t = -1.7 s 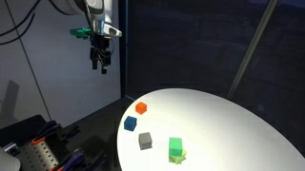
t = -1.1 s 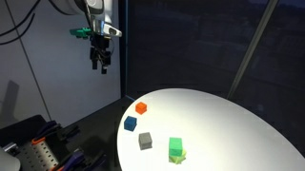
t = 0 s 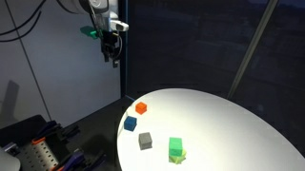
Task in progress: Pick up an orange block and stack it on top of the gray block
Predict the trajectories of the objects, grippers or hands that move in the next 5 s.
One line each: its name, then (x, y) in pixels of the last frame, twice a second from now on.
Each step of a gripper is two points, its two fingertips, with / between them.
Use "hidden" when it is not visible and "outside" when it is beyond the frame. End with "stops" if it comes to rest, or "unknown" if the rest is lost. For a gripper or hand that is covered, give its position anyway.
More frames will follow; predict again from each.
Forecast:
gripper: (115, 68)/(107, 62) (123, 65)/(115, 59) (129, 66)/(121, 60) (135, 71)/(128, 65) (139, 76)/(132, 70) (140, 82)/(134, 76) (141, 86)/(135, 80) (142, 89)/(136, 83) (142, 91)/(136, 85) stops

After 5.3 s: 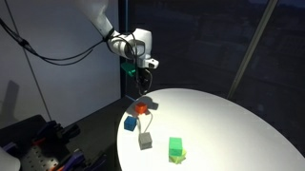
gripper: (144, 95)/(138, 88) (143, 99)/(136, 92) (143, 101)/(135, 94) (143, 102)/(135, 96) (145, 103)/(137, 97) (146, 104)/(138, 98) (146, 107)/(138, 101) (146, 109)/(139, 103) (145, 109)/(140, 105) (145, 109)/(141, 105) (146, 104)/(142, 101)

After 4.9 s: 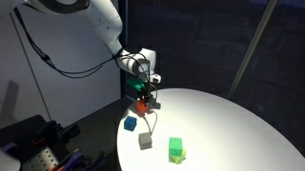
orange block: (142, 106) (144, 99) (145, 93) (145, 91) (145, 92) (146, 98) (146, 105) (145, 112) (147, 119) (146, 125) (145, 129)
gripper: (146, 106)/(141, 102) (147, 99)/(143, 95) (148, 93)/(144, 90) (149, 92)/(144, 88) (149, 93)/(145, 89) (150, 99)/(146, 95) (149, 108)/(145, 102) (148, 114)/(144, 108) (151, 122)/(147, 115) (149, 128)/(146, 120) (148, 132)/(144, 124)

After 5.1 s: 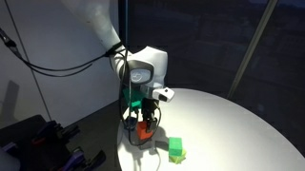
gripper: (148, 133)/(145, 125) (149, 133)/(146, 125) (149, 133)/(146, 126) (149, 134)/(146, 127) (150, 135)/(145, 125) (151, 136)/(145, 123) (152, 132)/(146, 119) (151, 120)/(145, 109) (149, 107)/(141, 98) (141, 96)/(133, 89) (134, 90)/(125, 84)

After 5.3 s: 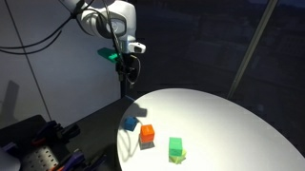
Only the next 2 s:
gripper: (130, 88)/(121, 81) (126, 81)/(117, 74) (125, 74)/(116, 67) (121, 73)/(112, 66) (120, 73)/(110, 67)

